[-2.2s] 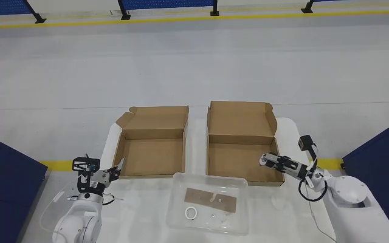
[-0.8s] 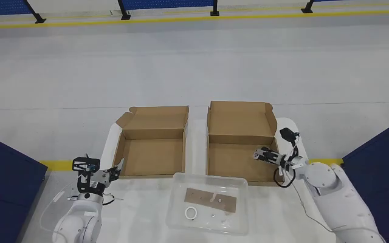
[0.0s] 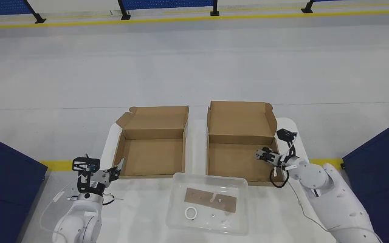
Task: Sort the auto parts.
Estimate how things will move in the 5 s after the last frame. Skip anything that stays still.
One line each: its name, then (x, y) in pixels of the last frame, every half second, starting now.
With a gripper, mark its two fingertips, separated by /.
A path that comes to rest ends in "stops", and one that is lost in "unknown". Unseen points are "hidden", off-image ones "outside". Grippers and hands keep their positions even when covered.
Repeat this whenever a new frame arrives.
robot's right gripper: (257, 151)/(260, 152) (259, 153)/(263, 153) (260, 155)/(261, 155) (260, 153)/(260, 153) (247, 152)/(270, 151) (242, 153)/(269, 150) (240, 157)/(267, 149) (236, 172)/(256, 149) (236, 179)/(255, 151) (228, 199)/(242, 164) (225, 208)/(236, 171)

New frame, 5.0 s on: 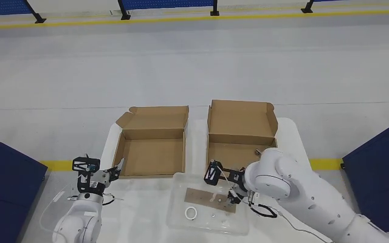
robot's right gripper: (225, 208)/(236, 171) (221, 218)/(232, 180) (221, 220)/(231, 183) (216, 223)/(227, 187) (215, 221)/(226, 188) (213, 218)/(224, 185) (213, 215)/(223, 187) (216, 207)/(221, 194) (219, 204)/(221, 199) (220, 203)/(220, 202) (221, 203)/(221, 203)

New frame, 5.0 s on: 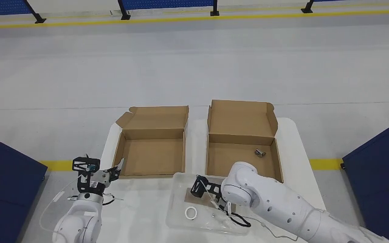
small silver nut: hidden hidden (210, 211) (206, 213) (209, 209) (222, 200) (246, 187) (274, 176) (281, 166) (278, 161) (284, 164)
robot's right gripper: (221, 203)/(221, 203) (215, 207)/(215, 206) (212, 212)/(212, 212) (207, 212)/(207, 211) (209, 212)/(208, 211) (224, 202)/(223, 202) (249, 189)/(248, 189) (278, 179)/(276, 179) (288, 165)/(286, 165) (275, 164)/(274, 165) (290, 165)/(288, 166)

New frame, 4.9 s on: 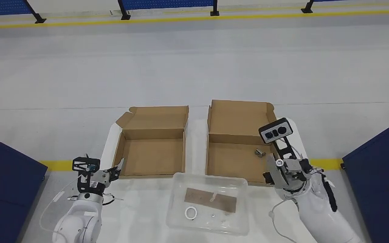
small silver nut: (280, 163) (302, 168) (296, 175) (289, 171) (297, 170) (286, 164) (245, 159) (238, 145) (237, 138) hidden hidden
robot's right gripper: (284, 166)/(282, 166) (308, 170)/(306, 170) (302, 179)/(300, 180) (289, 173)/(287, 174) (309, 174)/(307, 175) (289, 163)/(287, 164) (249, 163)/(248, 164) (236, 148)/(236, 149) (237, 137)/(238, 137) (246, 135)/(246, 136) (242, 143)/(242, 143)

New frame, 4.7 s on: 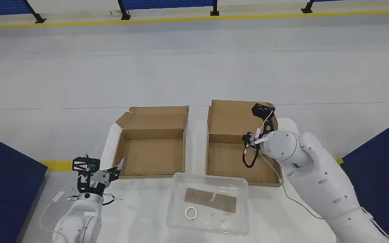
robot's right gripper: (243, 138)/(243, 139) (242, 143)/(242, 143) (246, 148)/(246, 148) (245, 152)/(246, 152) (246, 153)/(247, 153) (247, 154)/(247, 154) (247, 155)/(247, 155) (245, 154)/(249, 155) (237, 148)/(256, 156) (229, 141)/(258, 153) (224, 143)/(254, 150)

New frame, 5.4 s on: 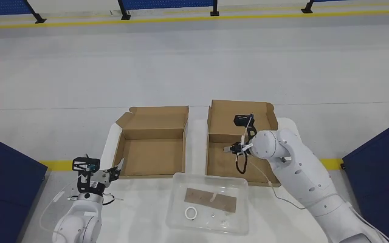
robot's right gripper: (223, 149)/(254, 149) (218, 158)/(248, 146) (218, 171)/(246, 150) (216, 192)/(233, 160) (216, 203)/(227, 168) (218, 218)/(224, 179) (217, 221)/(222, 183) (214, 225)/(219, 186) (211, 224)/(217, 186) (212, 229)/(217, 191) (211, 230)/(217, 192)

